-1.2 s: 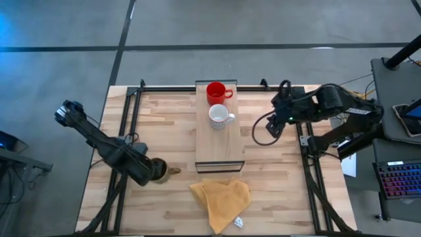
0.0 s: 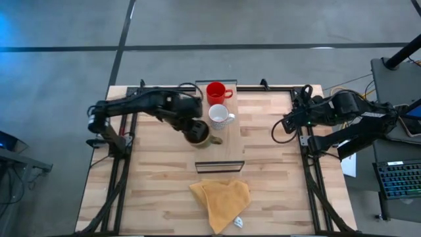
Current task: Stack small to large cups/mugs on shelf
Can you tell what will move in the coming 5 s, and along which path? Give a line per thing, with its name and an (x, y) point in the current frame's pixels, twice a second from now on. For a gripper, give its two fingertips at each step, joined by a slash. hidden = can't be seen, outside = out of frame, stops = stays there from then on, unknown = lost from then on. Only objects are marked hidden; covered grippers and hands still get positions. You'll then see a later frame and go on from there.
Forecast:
large olive-brown mug: (199, 136) (206, 137) (213, 139) (218, 141) stops
robot's left gripper: (190, 125)/(190, 126) (203, 130)/(204, 130) (207, 131)/(208, 132) (208, 133)/(209, 133) (209, 131)/(210, 132) (207, 132)/(208, 133) (208, 131)/(209, 132) (208, 130)/(211, 132) (202, 126)/(207, 129) (187, 118)/(192, 121) (187, 129)/(191, 133)
robot's right gripper: (284, 115)/(292, 110) (285, 116)/(292, 110) (286, 115)/(294, 110) (286, 115)/(294, 110) (286, 115)/(294, 110) (286, 115)/(294, 110) (286, 116)/(294, 111) (286, 116)/(294, 111) (286, 116)/(294, 111) (280, 115)/(286, 109) (282, 123)/(283, 117)

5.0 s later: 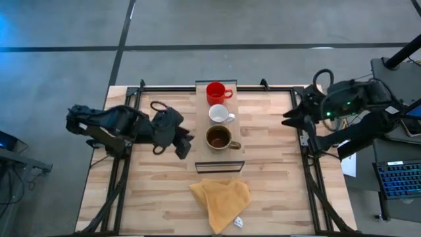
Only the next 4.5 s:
robot's left gripper: (187, 129)/(191, 133) (177, 125)/(177, 131) (160, 125)/(159, 129) (162, 118)/(163, 121) (165, 122)/(167, 125) stops
robot's right gripper: (282, 123)/(283, 117) (293, 133)/(289, 122) (305, 132)/(300, 121) (291, 134)/(287, 125) (269, 138)/(269, 131) (265, 142)/(266, 135) stops

